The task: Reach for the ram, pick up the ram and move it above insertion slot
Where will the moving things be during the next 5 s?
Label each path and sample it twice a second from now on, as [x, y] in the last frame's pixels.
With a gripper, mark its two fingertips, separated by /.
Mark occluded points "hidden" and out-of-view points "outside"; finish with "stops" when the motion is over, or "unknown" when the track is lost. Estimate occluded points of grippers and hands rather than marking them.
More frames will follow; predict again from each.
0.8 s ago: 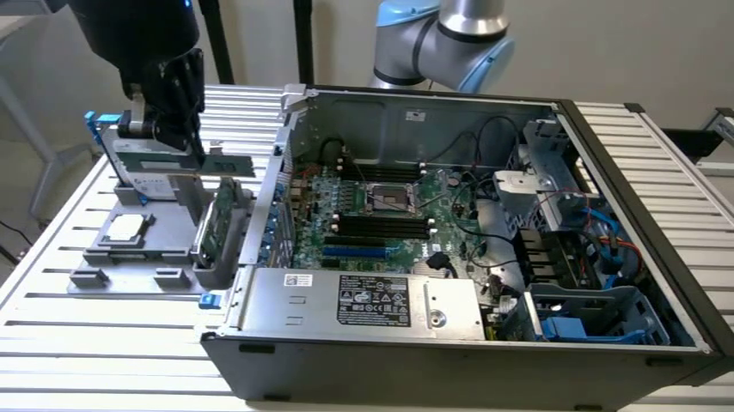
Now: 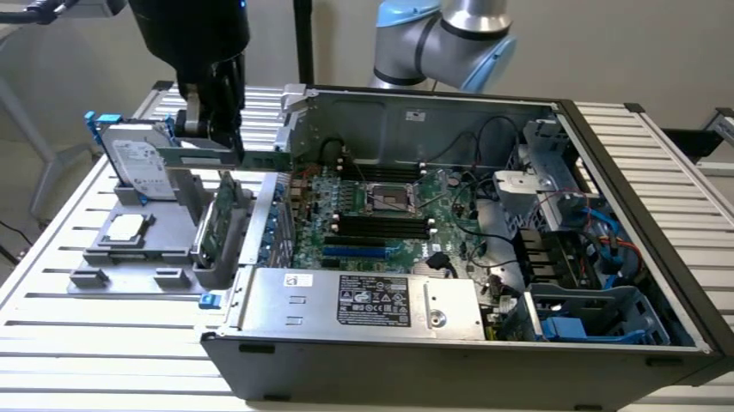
green RAM stick: [225, 159] [247, 157] [270, 155] [292, 153] [313, 150] [329, 146] [342, 141] [355, 137] [368, 134] [380, 132] [388, 131]
gripper: [239, 159]/[239, 161] [261, 157]/[261, 159] [284, 155]/[284, 157] [306, 154]/[306, 156] [328, 152]/[328, 154] [343, 148]/[343, 150] [356, 143]/[356, 145] [367, 138]/[367, 140] [379, 135]/[379, 137] [392, 134]/[393, 136] [402, 132]/[402, 134]

